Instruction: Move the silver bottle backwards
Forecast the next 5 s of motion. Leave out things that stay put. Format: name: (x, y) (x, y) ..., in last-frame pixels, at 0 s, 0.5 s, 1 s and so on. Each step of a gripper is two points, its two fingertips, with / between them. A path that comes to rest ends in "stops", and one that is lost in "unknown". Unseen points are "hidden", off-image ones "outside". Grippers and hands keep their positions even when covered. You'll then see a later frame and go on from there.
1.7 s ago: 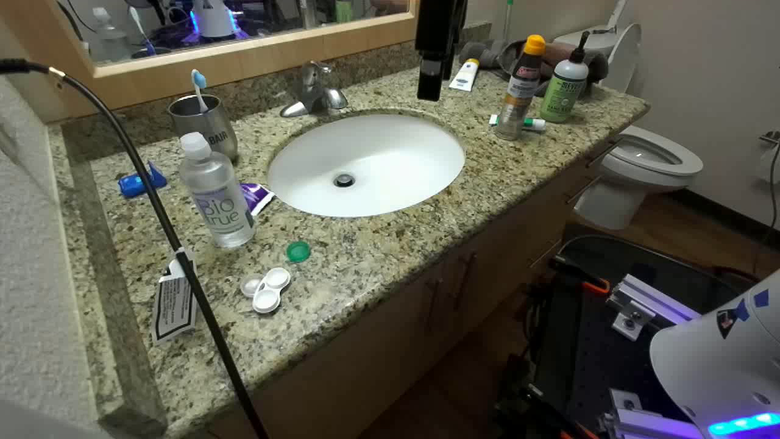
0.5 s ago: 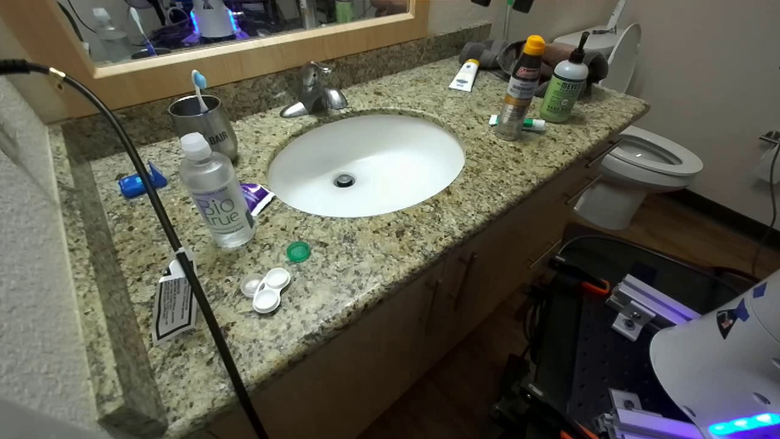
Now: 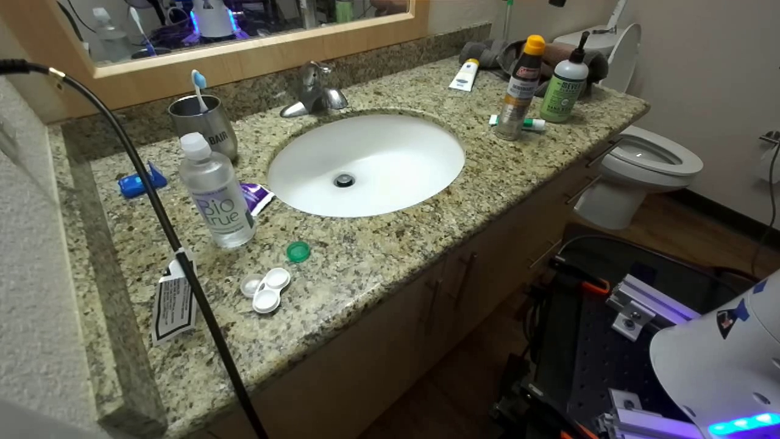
black robot gripper: (509, 0)/(557, 5) (553, 0)/(600, 4) outside outside outside (514, 51)/(567, 56) (517, 56)/(562, 60) (520, 63)/(555, 66) (523, 66)/(550, 69) (525, 60)/(552, 62) outside

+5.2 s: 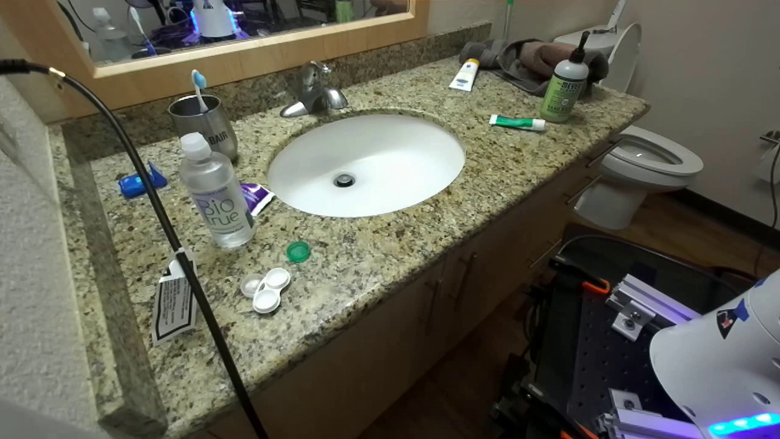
silver spray bottle with orange cap: hidden hidden hidden (482, 2) (468, 6) (458, 20) (442, 23) (445, 28) (448, 34) (451, 39) (451, 46)

